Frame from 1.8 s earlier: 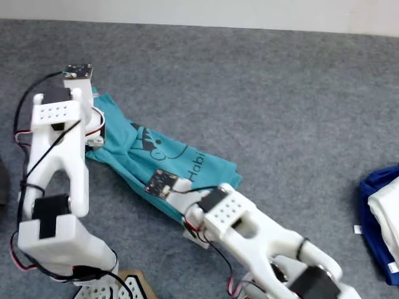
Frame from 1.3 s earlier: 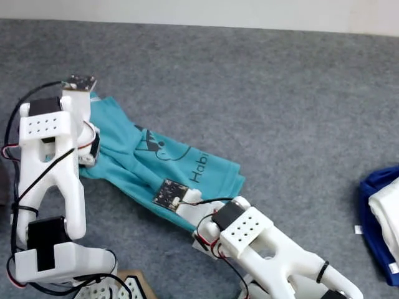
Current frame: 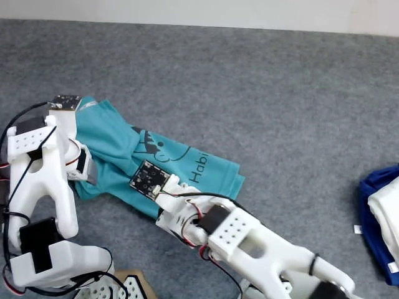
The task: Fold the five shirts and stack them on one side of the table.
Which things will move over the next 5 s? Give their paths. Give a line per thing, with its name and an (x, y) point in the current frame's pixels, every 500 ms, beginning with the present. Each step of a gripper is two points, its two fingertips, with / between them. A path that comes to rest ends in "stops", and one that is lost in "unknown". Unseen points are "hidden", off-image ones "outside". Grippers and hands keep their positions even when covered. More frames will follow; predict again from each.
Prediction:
left gripper: (70, 169)/(95, 181) (30, 172)/(54, 174) (35, 179)/(59, 181) (48, 175)/(62, 175) (61, 161)/(66, 161) (66, 147)/(71, 147) (74, 126)/(79, 126) (97, 115)/(104, 115) (94, 110)/(111, 110) (91, 104)/(118, 104) (84, 114)/(105, 114)

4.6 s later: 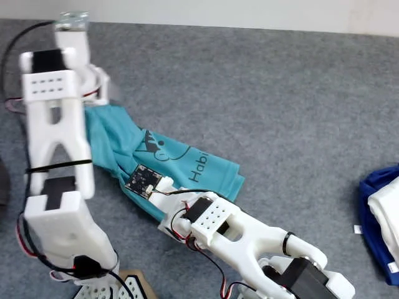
left gripper: (90, 103)/(120, 103) (83, 116)/(101, 116) (75, 129)/(82, 129) (88, 127)/(93, 127) (106, 119)/(111, 119) (115, 106)/(120, 106) (104, 115)/(109, 115) (101, 135)/(106, 135) (119, 130)/(124, 130) (126, 128)/(131, 129) (119, 132)/(124, 133)
right gripper: (172, 214)/(176, 210) (172, 214)/(176, 210) (172, 214)/(176, 210) (172, 214)/(176, 210) (172, 214)/(176, 210) (172, 214)/(176, 210) (172, 214)/(176, 210) (172, 214)/(176, 210) (173, 215)/(176, 210) (176, 215)/(181, 209) (185, 214)/(193, 203)

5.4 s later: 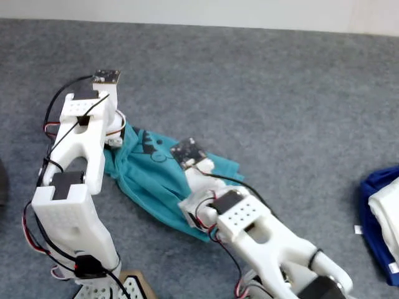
left gripper: (113, 135)/(118, 136) (113, 135)/(118, 136) (113, 135)/(118, 136) (113, 134)/(118, 135) (113, 133)/(118, 134) (113, 133)/(118, 133) (113, 133)/(118, 133) (114, 133)/(119, 133) (114, 132)/(119, 133) (114, 132)/(119, 133) (124, 138)/(129, 139)
right gripper: (193, 213)/(203, 199) (180, 223)/(190, 208) (188, 213)/(199, 199) (209, 196)/(222, 186) (218, 194)/(232, 185) (224, 194)/(233, 189) (220, 199)/(225, 195) (214, 201)/(218, 197) (214, 201)/(218, 197) (204, 201)/(209, 198) (203, 197)/(208, 194)

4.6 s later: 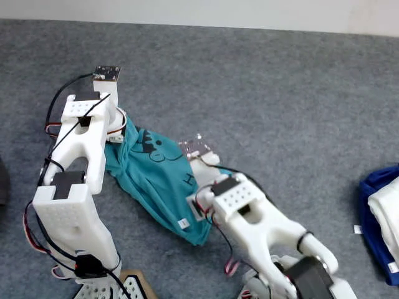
teal printed shirt: (153, 170) (153, 170) (152, 169) (154, 167) (156, 166) (154, 163) (147, 162) (149, 163) (155, 164) stops
left gripper: (114, 132)/(119, 133) (127, 140)/(132, 141) (111, 145)/(116, 146) (101, 144)/(106, 144) (97, 141)/(102, 141) (63, 135)/(68, 135) (60, 140)/(65, 140) (62, 140)/(67, 139) (68, 137)/(73, 137) (79, 134)/(84, 134) (84, 134)/(89, 134)
right gripper: (202, 201)/(206, 198) (204, 196)/(208, 193) (204, 194)/(209, 191) (213, 189)/(218, 186) (224, 183)/(229, 181) (226, 181)/(231, 178) (181, 159)/(186, 156) (193, 164)/(197, 161) (227, 183)/(232, 180) (235, 182)/(248, 176) (226, 180)/(240, 175)

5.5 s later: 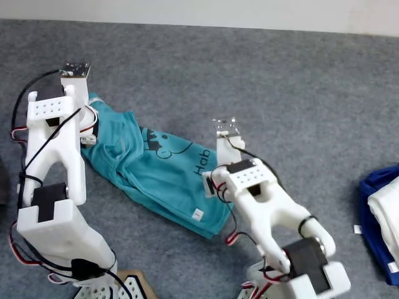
teal printed shirt: (157, 165) (156, 164) (166, 164) (178, 163) (189, 161) (164, 152) (152, 150) (150, 151) (148, 151) stops
left gripper: (88, 135)/(93, 135) (89, 136)/(94, 136) (89, 136)/(94, 136) (90, 135)/(95, 135) (92, 135)/(97, 135) (80, 135)/(85, 134) stops
right gripper: (216, 183)/(226, 178) (216, 174)/(221, 172) (236, 171)/(240, 169) (243, 156)/(248, 155) (251, 142)/(255, 141) (178, 136)/(182, 133) (131, 141)/(135, 137) (124, 127)/(135, 117) (125, 120)/(140, 107) (137, 124)/(151, 112) (149, 127)/(162, 118)

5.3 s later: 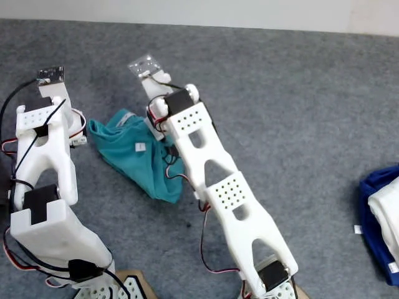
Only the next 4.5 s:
teal printed shirt: (145, 151) (145, 151) (144, 151) (144, 152) (144, 152) (144, 152) (140, 154) (134, 158) (130, 162) (130, 162)
left gripper: (79, 136)/(84, 135) (79, 136)/(84, 135) (80, 135)/(85, 135) (81, 135)/(86, 135) (81, 135)/(86, 135) (82, 136)/(87, 136) (79, 137)/(84, 136) (70, 138)/(75, 137) (74, 137)/(79, 136) (85, 134)/(90, 133)
right gripper: (156, 129)/(168, 121) (152, 129)/(164, 121) (148, 130)/(155, 125) (149, 134)/(154, 131) (156, 140)/(160, 137) (155, 141)/(160, 138) (127, 167)/(131, 163) (112, 189)/(117, 183) (122, 187)/(132, 175) (145, 182)/(156, 170)

